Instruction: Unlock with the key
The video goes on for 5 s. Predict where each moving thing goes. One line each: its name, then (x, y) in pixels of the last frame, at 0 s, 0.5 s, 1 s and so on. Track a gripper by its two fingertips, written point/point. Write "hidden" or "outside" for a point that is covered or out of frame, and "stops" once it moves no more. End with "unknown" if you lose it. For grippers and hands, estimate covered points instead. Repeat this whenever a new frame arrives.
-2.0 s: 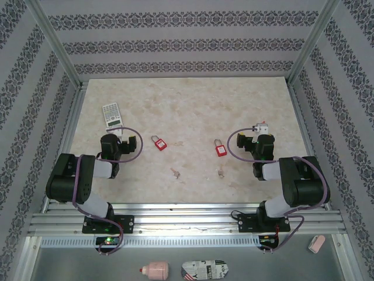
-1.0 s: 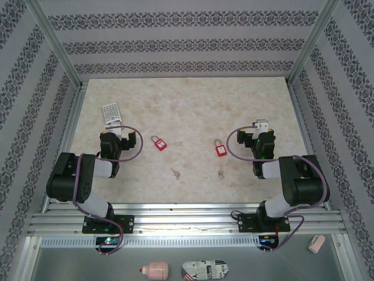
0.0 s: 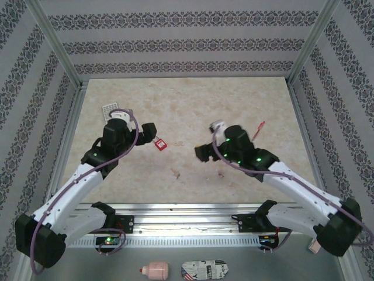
robot's left gripper: (132, 129)/(152, 126) (143, 146)/(161, 141) (133, 142)/(152, 137) (129, 146)/(149, 141) (129, 148)/(148, 143) (128, 149)/(148, 144) (128, 150)/(147, 145) (129, 150)/(148, 145) (134, 152)/(152, 148) (133, 151)/(151, 147) (132, 151)/(150, 148)
robot's right gripper: (197, 147)/(214, 139) (177, 180)/(187, 172) (173, 179)/(181, 176) (175, 178)/(180, 176) (173, 178)/(182, 175) (172, 172)/(179, 171) (177, 173)/(179, 172) (177, 172)/(177, 172) (175, 163)/(182, 162) (175, 176)/(184, 178) (172, 174)/(177, 176)

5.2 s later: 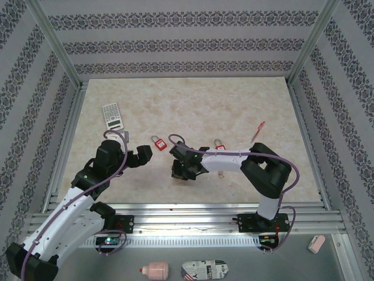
small silver key on a ring: hidden (176, 164) (183, 137) (182, 138) (178, 144) (183, 143) (186, 143) (189, 142) (187, 141) (185, 140) (182, 138)
robot's left gripper: (131, 152)/(149, 149) (141, 151)/(157, 148) (170, 145)/(175, 135) (180, 144)/(181, 131) (183, 139)/(182, 131) (183, 135)/(183, 134) (188, 132)/(189, 132) (191, 130)/(191, 130) (188, 128)/(188, 128) (184, 124)/(185, 124) (185, 124)/(185, 124)
robot's right gripper: (175, 176)/(177, 177) (179, 166)/(179, 166) (187, 133)/(188, 133) (183, 132)/(183, 132) (179, 142)/(179, 142) (184, 145)/(185, 145) (183, 151)/(193, 149) (185, 137)/(189, 139) (185, 136)/(187, 138) (184, 142)/(187, 144) (184, 142)/(186, 144)

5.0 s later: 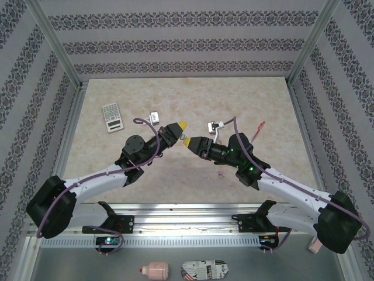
red padlock: hidden hidden (159, 143) (159, 143) (159, 143) (159, 143) (159, 142) (159, 141) (160, 140) (165, 124) (168, 120)
small silver key on a ring: (182, 138) (183, 139) (184, 140) (186, 141) (188, 146) (188, 154) (187, 158) (184, 159) (182, 161) (179, 147) (181, 137)
robot's left gripper: (185, 124)/(185, 124) (188, 126)/(188, 126) (190, 127)/(190, 127) (190, 128)/(191, 126) (147, 121)/(166, 115) (152, 145)/(169, 141) (153, 149)/(167, 142) (154, 149)/(162, 146) (160, 144)/(165, 141) (167, 127)/(169, 122) (171, 124)/(172, 118)
robot's right gripper: (184, 142)/(186, 144) (184, 142)/(186, 143) (184, 142)/(185, 142) (185, 141)/(185, 142) (194, 151)/(194, 152) (191, 156)/(191, 156) (192, 161)/(192, 161) (190, 160)/(191, 160) (186, 163)/(186, 163) (182, 147)/(182, 147) (184, 142)/(184, 141)

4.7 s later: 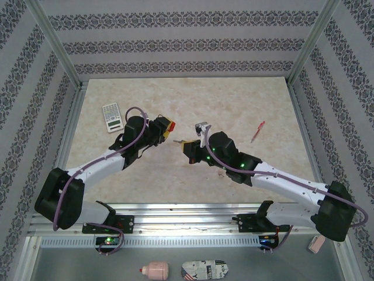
red padlock: (167, 123) (169, 118) (170, 120) (171, 122) (171, 122) (171, 119) (172, 119) (177, 115) (182, 112) (187, 114) (184, 118)
small silver key on a ring: (179, 142) (182, 135) (182, 131) (182, 128) (182, 128) (183, 125) (184, 125) (188, 123) (191, 122) (193, 126) (191, 131)
robot's left gripper: (170, 128)/(171, 122) (173, 123)/(173, 117) (174, 126)/(174, 120) (174, 126)/(174, 120) (174, 127)/(174, 120) (176, 124)/(175, 118) (177, 124)/(177, 118) (180, 118)/(181, 112) (185, 116)/(186, 110) (189, 120)/(191, 115) (185, 125)/(188, 121)
robot's right gripper: (182, 145)/(183, 145) (184, 138)/(185, 138) (184, 131)/(184, 131) (184, 131)/(185, 131) (184, 131)/(184, 131) (184, 129)/(185, 129) (185, 129)/(186, 129) (188, 126)/(188, 126) (190, 126)/(190, 126) (192, 131)/(192, 131) (191, 136)/(191, 136)

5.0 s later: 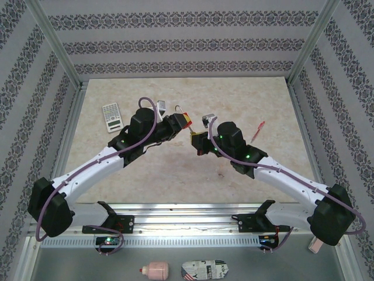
red padlock: (184, 118) (178, 124) (179, 112) (178, 114) (180, 115) stops
small silver key on a ring: (191, 131) (192, 122) (187, 129) (182, 133) (181, 134) (182, 132) (182, 131) (183, 131) (183, 131) (184, 133) (186, 134)
robot's left gripper: (185, 125)/(188, 121) (178, 132)/(183, 130) (176, 119)/(183, 118) (175, 120)/(182, 120) (177, 122)/(184, 122) (178, 119)/(185, 119) stops
robot's right gripper: (191, 136)/(192, 136) (190, 130)/(190, 130) (186, 137)/(187, 137) (180, 141)/(180, 141) (179, 141)/(179, 141) (180, 137)/(180, 137) stops

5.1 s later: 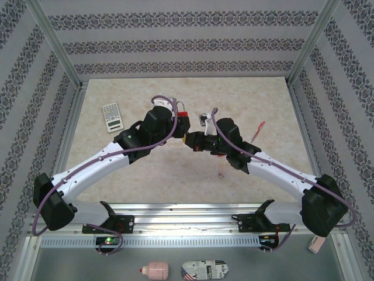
red padlock: (182, 114) (183, 115) (184, 115) (187, 114) (190, 112) stops
small silver key on a ring: (186, 134) (188, 133) (189, 133) (190, 133) hidden (197, 128) hidden hidden hidden hidden hidden
robot's left gripper: (180, 121)/(187, 121) (183, 122)/(189, 122) (183, 122)/(190, 122) (185, 122)/(192, 121) (189, 120)/(195, 119) (191, 119)/(197, 118) stops
robot's right gripper: (183, 137)/(183, 137) (185, 138)/(185, 138) (186, 138)/(187, 138) (188, 137)/(188, 137) (190, 134)/(191, 134) (195, 132)/(195, 132) (195, 134)/(196, 134) (195, 133)/(195, 133) (195, 131)/(195, 131) (195, 131)/(196, 131) (194, 127)/(198, 127)

